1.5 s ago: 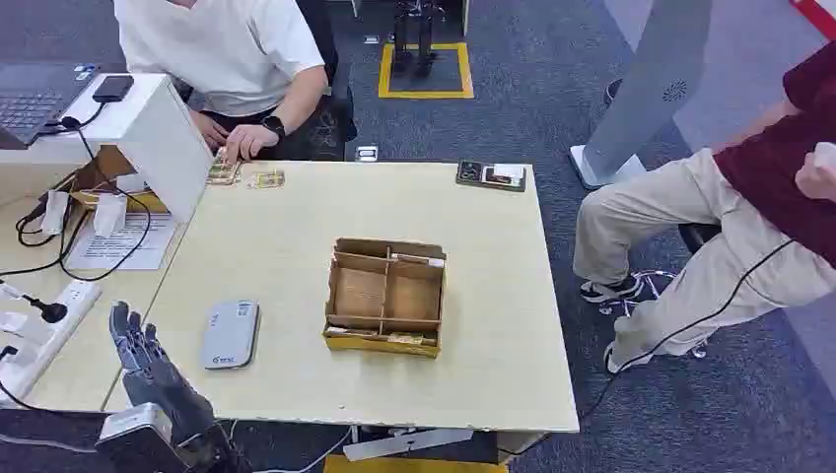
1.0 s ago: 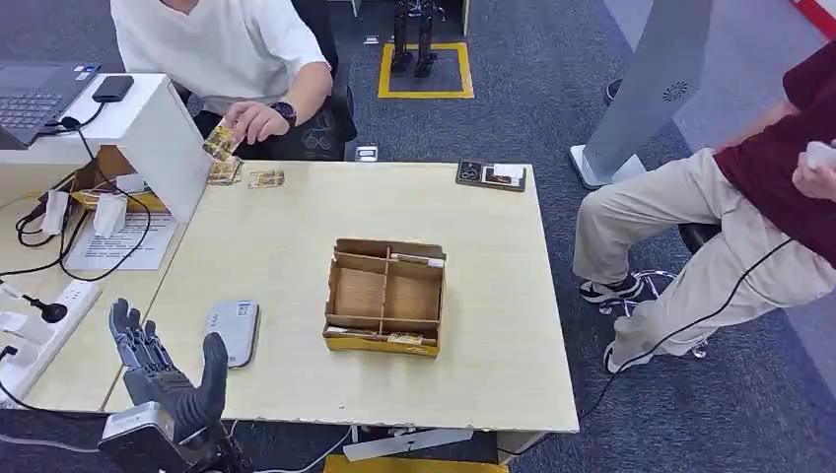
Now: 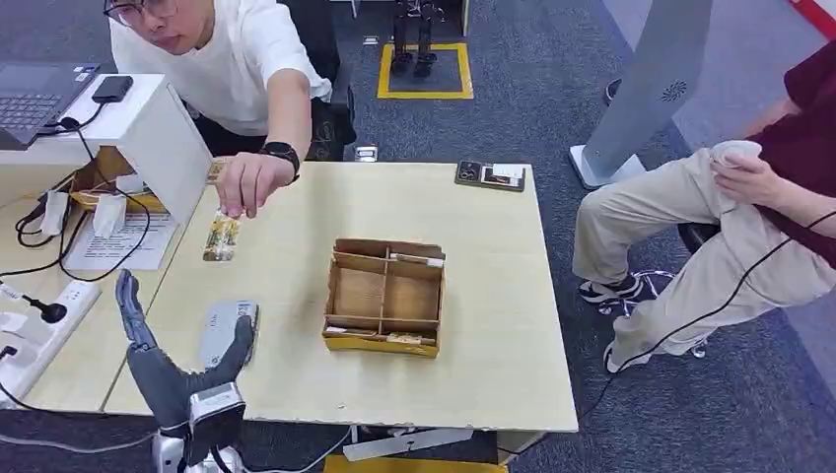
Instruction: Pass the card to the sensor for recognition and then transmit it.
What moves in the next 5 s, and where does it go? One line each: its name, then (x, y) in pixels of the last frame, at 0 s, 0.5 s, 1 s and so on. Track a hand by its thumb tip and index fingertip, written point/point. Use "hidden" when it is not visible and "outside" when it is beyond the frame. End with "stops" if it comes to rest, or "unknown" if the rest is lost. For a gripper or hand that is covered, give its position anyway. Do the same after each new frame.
yellow printed card: (222, 236) (199, 242) (175, 247) (161, 246) (153, 240) (155, 236) (148, 254) (179, 274) (193, 281) (220, 302) (245, 325)
white paper cup: (737, 163) (724, 154) (711, 145) (708, 139) (711, 142) (717, 187) (717, 206) (712, 213) (704, 226) (699, 231) (699, 231)
gray robot hand: (244, 316)/(127, 272) (218, 292)/(103, 246) (191, 268)/(80, 220) (166, 254)/(98, 221) (145, 247)/(139, 239) (146, 247)/(141, 238) (141, 259)/(137, 251) (172, 279)/(171, 270) (185, 287)/(185, 278) (213, 309)/(212, 300) (240, 332)/(237, 322)
human hand with wristwatch on the left: (221, 204)/(232, 216) (200, 209)/(211, 221) (179, 214)/(190, 226) (175, 215)/(177, 225) (195, 214)/(186, 220) (297, 213)/(300, 225) (298, 214)/(302, 226) (298, 214)/(302, 227) (298, 214)/(302, 227) (297, 214)/(302, 227) (261, 236)/(267, 252)
human hand on the right: (751, 149)/(722, 157) (740, 141)/(709, 148) (729, 134)/(695, 139) (728, 130)/(693, 134) (732, 136)/(700, 138) (738, 182)/(707, 187) (739, 199)/(707, 206) (731, 206)/(698, 213) (722, 218)/(690, 226) (718, 223)/(686, 232) (717, 222)/(686, 232)

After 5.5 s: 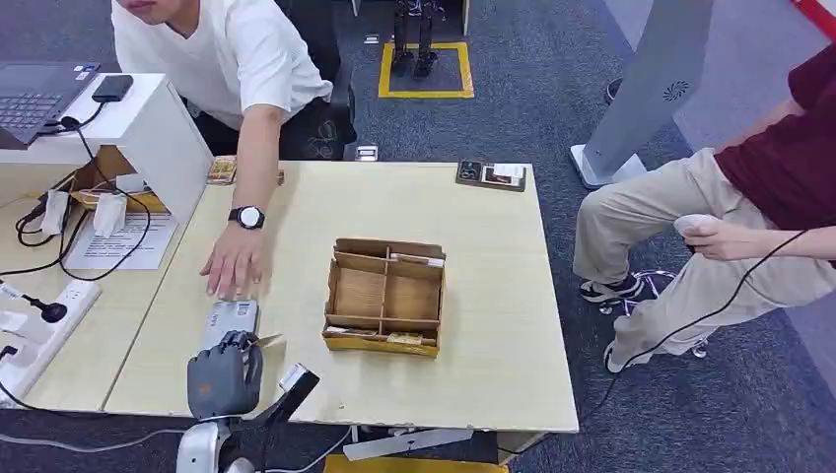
yellow printed card: (260, 342) (261, 341) (262, 337) (257, 325) (246, 313) (213, 298) (231, 304) (266, 315) (271, 316) (274, 317) (280, 317)
gray card reader: (230, 333) (230, 333) (233, 334) (248, 338) (269, 335) (275, 331) (266, 330) stops
white paper cup: (699, 231) (699, 226) (698, 220) (695, 212) (688, 212) (678, 222) (678, 223) (677, 224) (682, 217) (701, 186) (726, 141)
gray robot hand: (255, 346)/(251, 336) (256, 345)/(253, 334) (256, 341)/(254, 331) (252, 330)/(249, 320) (247, 316)/(244, 307) (205, 304)/(201, 295) (228, 313)/(225, 304) (269, 330)/(267, 321) (274, 335)/(272, 326) (274, 331)/(272, 323) (272, 323)/(270, 315)
human hand with wristwatch on the left: (201, 273)/(210, 293) (203, 277)/(214, 301) (207, 281)/(220, 309) (215, 287)/(234, 310) (235, 283)/(255, 305) (245, 281)/(261, 303) (245, 279)/(254, 301) (246, 280)/(251, 301) (246, 279)/(253, 300) (232, 250)/(241, 266) (199, 181)/(218, 190)
human hand on the right: (717, 222)/(686, 231) (717, 218)/(685, 227) (716, 214)/(684, 222) (713, 204)/(681, 212) (706, 204)/(678, 212) (696, 212)/(666, 223) (696, 214)/(663, 224) (696, 215)/(662, 224) (701, 207)/(667, 215) (720, 177)/(686, 184) (747, 137)/(713, 139)

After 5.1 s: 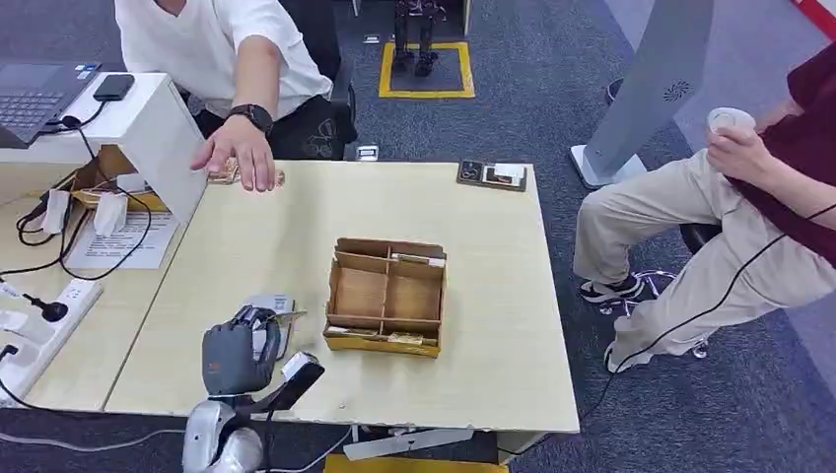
yellow printed card: (281, 318) (240, 260) (210, 221) (202, 213) (214, 196) (234, 154) (225, 168) stops
white paper cup: (731, 132) (722, 120) (728, 106) (729, 103) (737, 107) (777, 116) (817, 127) (813, 130) (792, 134) (774, 136) (756, 138)
gray robot hand: (272, 321)/(269, 314) (225, 272)/(218, 264) (197, 239)/(187, 233) (195, 233)/(183, 226) (221, 225)/(167, 201) (234, 226)/(125, 199) (223, 251)/(107, 220) (227, 277)/(107, 238) (263, 304)/(150, 248) (316, 332)/(245, 269) (352, 355)/(315, 285)
human hand with wristwatch on the left: (192, 167)/(213, 175) (206, 157)/(219, 187) (206, 193)/(212, 212) (223, 188)/(217, 216) (235, 171)/(227, 197) (235, 137)/(243, 152) (214, 164)/(219, 181) (223, 180)/(226, 197) (314, 234)/(322, 243) (325, 249)/(338, 252) (324, 265)/(343, 263)
human hand on the right: (752, 129)/(718, 131) (746, 119)/(707, 118) (751, 95)/(712, 103) (752, 93)/(711, 101) (762, 95)/(721, 102) (803, 107)/(765, 112) (829, 119)/(805, 124) (831, 124)/(799, 125) (810, 130)/(773, 124) (792, 130)/(756, 125) (772, 132)/(739, 125)

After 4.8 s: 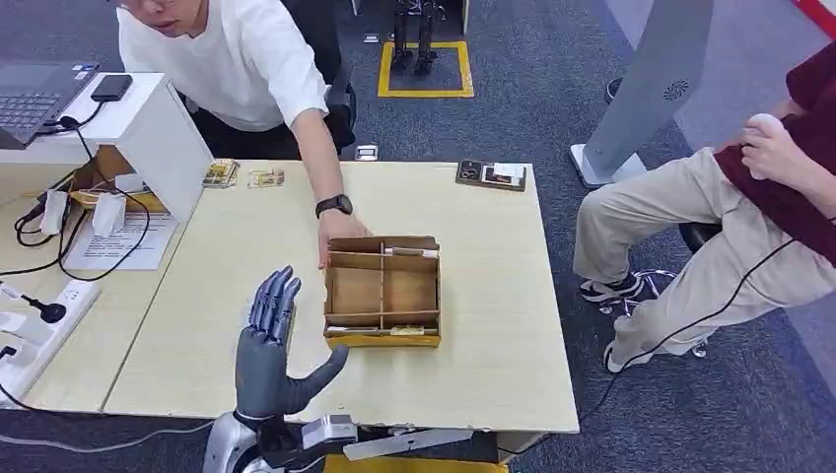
white paper cup: (765, 137) (741, 138) (726, 150) (711, 161) (706, 166) (703, 169) (703, 171) (704, 171) (707, 167) (715, 160) (714, 162)
gray robot hand: (344, 349)/(297, 280) (366, 365)/(342, 294) (361, 359)/(346, 290) (356, 353)/(351, 286) (351, 350)/(346, 287) (350, 358)/(347, 294) (347, 354)/(346, 311) (340, 342)/(341, 331) (340, 342)/(342, 331) (344, 343)/(346, 335) (344, 334)/(343, 323)
human hand on the right: (782, 132)/(748, 124) (758, 133)/(724, 127) (743, 143)/(709, 140) (728, 153)/(694, 154) (722, 159)/(689, 161) (717, 159)/(686, 162) (717, 161)/(687, 165) (717, 161)/(687, 165) (721, 155)/(691, 158) (736, 145)/(700, 156) (735, 147)/(698, 157)

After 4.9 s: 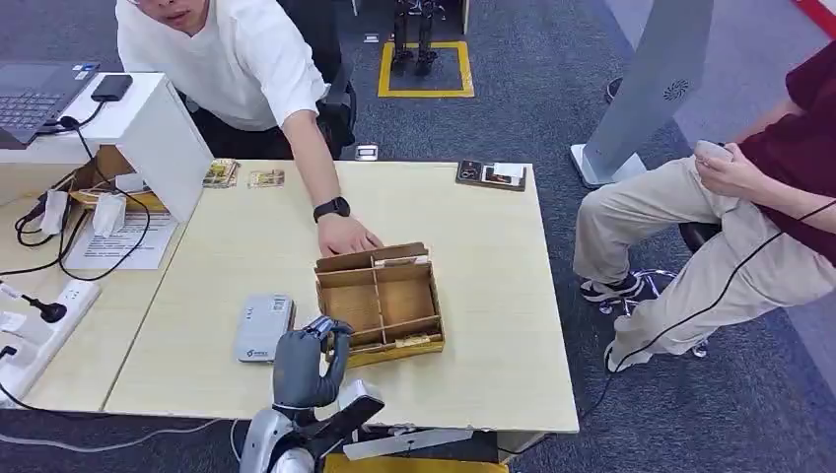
white paper cup: (713, 162) (717, 160) (730, 156) (745, 152) (744, 154) (739, 157) (734, 160) (727, 161) (719, 162) (712, 164) (711, 166)
gray robot hand: (344, 333)/(347, 328) (344, 336)/(324, 305) (348, 342)/(306, 288) (353, 348)/(295, 281) (351, 353)/(291, 283) (353, 362)/(300, 290) (355, 371)/(309, 298) (359, 376)/(327, 306) (365, 378)/(352, 314) (366, 376)/(365, 316) (352, 367)/(349, 305)
human hand on the right: (734, 146)/(698, 158) (740, 147)/(701, 153) (755, 147)/(714, 147) (772, 146)/(732, 142) (771, 147)/(731, 144) (764, 150)/(725, 147) (758, 153)/(719, 150) (749, 155)/(712, 152) (738, 155)/(703, 152) (728, 155)/(695, 154) (727, 157)/(695, 156)

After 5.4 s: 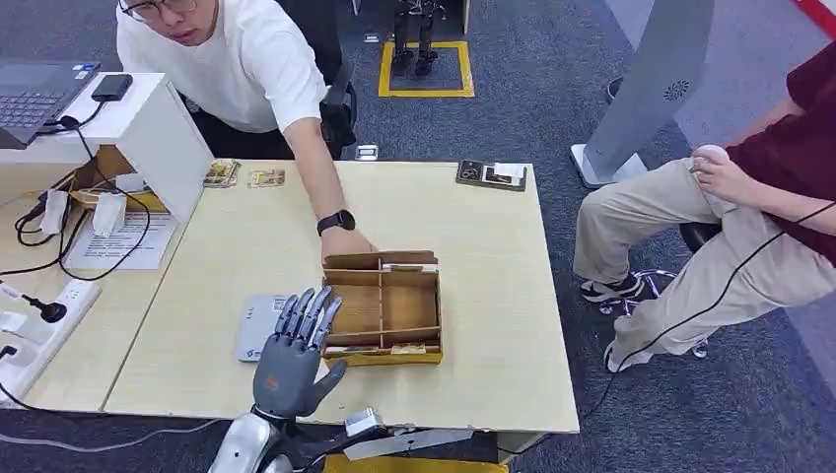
divided cardboard box: (381, 308) (381, 308) (381, 308) (381, 308) (381, 308) (381, 308) (381, 310) (382, 315) (383, 320) (385, 321) (363, 316)
gray robot hand: (342, 363)/(340, 299) (348, 368)/(345, 307) (355, 374)/(352, 313) (356, 377)/(356, 315) (351, 376)/(354, 313) (347, 370)/(351, 327) (341, 359)/(343, 348) (343, 362)/(346, 351) (352, 370)/(359, 350) (363, 382)/(378, 335) (355, 380)/(362, 320)
human hand with wristwatch on the left: (325, 268)/(344, 273) (325, 268)/(344, 273) (325, 268)/(344, 273) (325, 268)/(344, 273) (325, 268)/(344, 273) (325, 268)/(344, 273) (325, 268)/(344, 274) (324, 270)/(343, 275) (324, 273)/(341, 278) (321, 280)/(337, 284) (315, 264)/(321, 270)
human hand on the right: (728, 158)/(696, 157) (729, 157)/(697, 155) (725, 158)/(693, 158) (716, 163)/(685, 165) stops

